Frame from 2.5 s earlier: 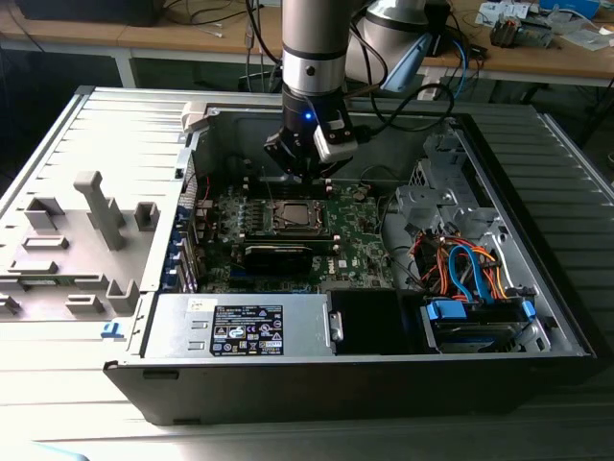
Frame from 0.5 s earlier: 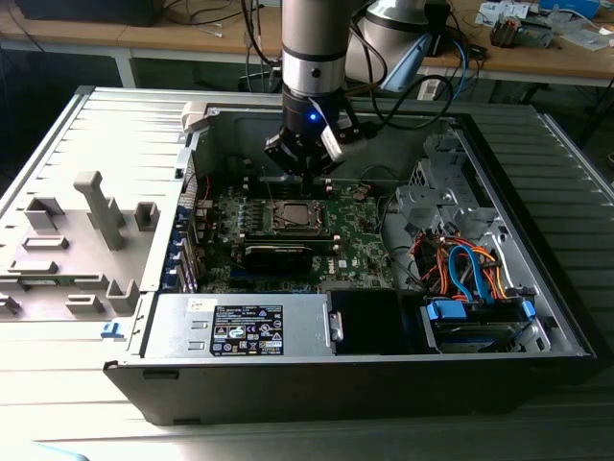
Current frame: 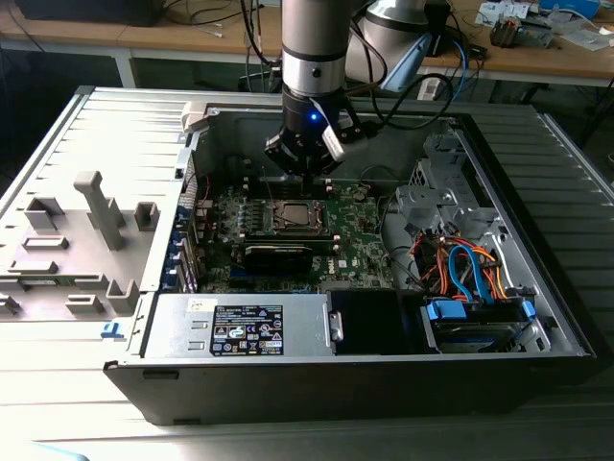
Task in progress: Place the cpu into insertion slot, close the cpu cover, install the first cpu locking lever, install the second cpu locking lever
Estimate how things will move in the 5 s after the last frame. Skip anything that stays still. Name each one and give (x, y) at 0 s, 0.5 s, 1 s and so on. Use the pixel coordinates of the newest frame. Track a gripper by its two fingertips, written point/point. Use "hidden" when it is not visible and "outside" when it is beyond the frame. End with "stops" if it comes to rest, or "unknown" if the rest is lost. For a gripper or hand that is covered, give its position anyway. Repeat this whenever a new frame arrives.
gripper: (307, 191)/(306, 191) (302, 191)/(301, 191) (298, 191)/(298, 191) (290, 191)/(289, 191) (283, 191)/(283, 191) (276, 191)/(275, 191) (269, 191)/(269, 191) (261, 191)/(261, 191) (257, 190)/(257, 190) (255, 187)/(255, 187) (255, 184)/(255, 184)

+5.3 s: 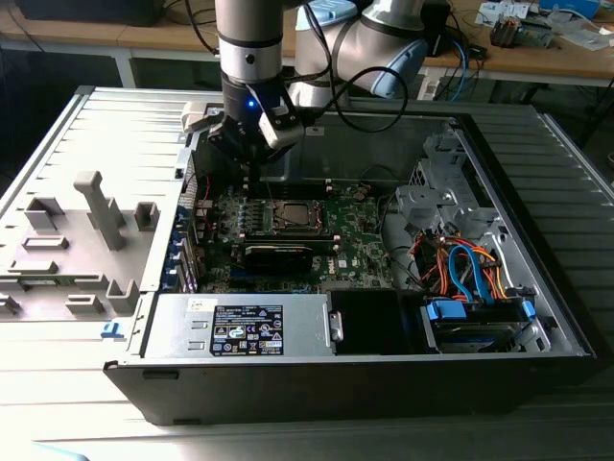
metal cpu locking lever: (268, 184) (268, 184) (268, 184) (268, 184) (269, 184) (270, 183) (271, 183) (272, 183) (275, 183) (281, 186) (289, 190)
gripper: (255, 182)/(255, 182) (255, 179)/(255, 179) (256, 176)/(256, 176) (261, 176)/(261, 176) (263, 176)/(263, 176) (264, 176)/(263, 176) (265, 177)/(264, 177) (266, 178)/(266, 178) (269, 179)/(269, 179) (271, 181)/(270, 181) (274, 183)/(273, 183)

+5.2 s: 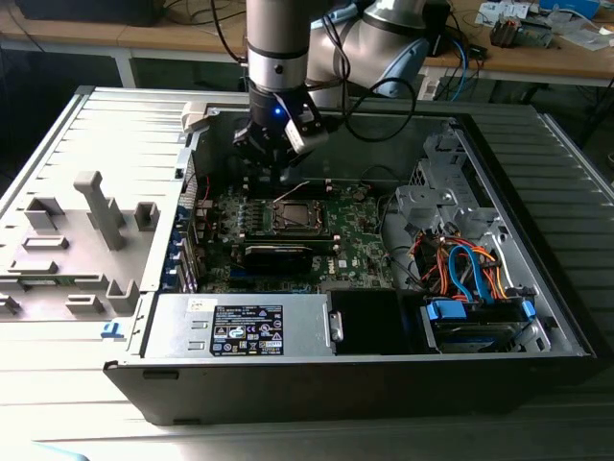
gripper: (275, 183)/(275, 183) (277, 185)/(276, 185) (278, 188)/(278, 188) (278, 190)/(278, 190) (279, 191)/(279, 191) (279, 193)/(279, 193) (280, 194)/(280, 194) (284, 195)/(284, 195) (288, 196)/(288, 196) (293, 197)/(293, 197) (297, 199)/(296, 199)

